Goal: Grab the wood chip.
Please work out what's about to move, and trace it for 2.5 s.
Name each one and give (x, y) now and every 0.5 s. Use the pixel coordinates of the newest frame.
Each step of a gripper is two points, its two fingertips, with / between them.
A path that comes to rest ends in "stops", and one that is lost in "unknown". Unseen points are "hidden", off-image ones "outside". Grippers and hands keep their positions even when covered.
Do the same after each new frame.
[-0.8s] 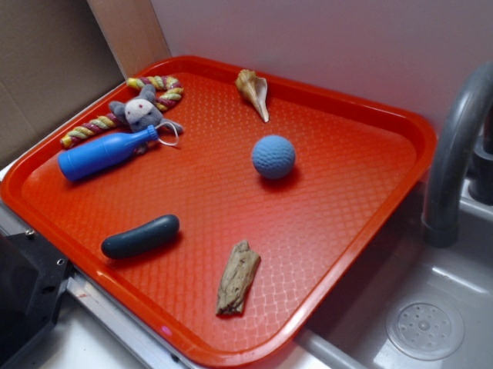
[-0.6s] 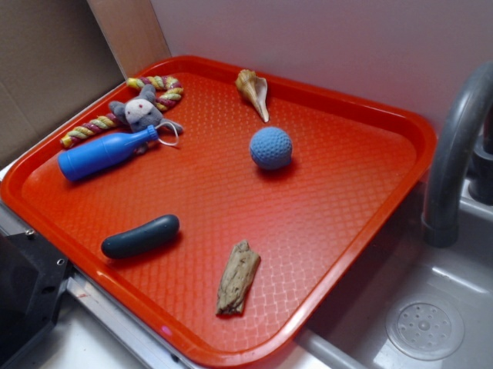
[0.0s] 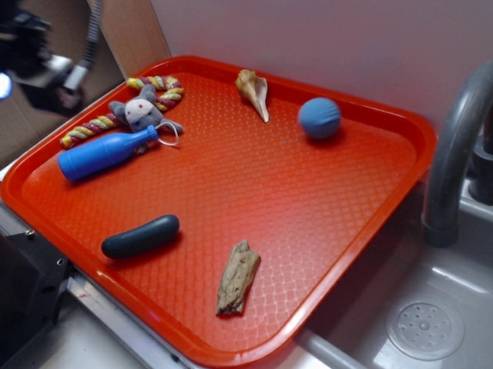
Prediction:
wood chip: (238, 278) (238, 278) (238, 278) (219, 276) (203, 272) (164, 170)
blue dimpled ball: (319, 118) (353, 116) (361, 118) stops
dark green toy cucumber: (141, 238) (141, 238) (141, 238) (141, 238) (141, 238) (114, 229)
robot's right gripper: (11, 87)/(69, 100) (116, 188)/(175, 191) (171, 252)/(230, 266) (217, 262)/(263, 275) (211, 275)/(243, 285) (175, 148)/(196, 157)

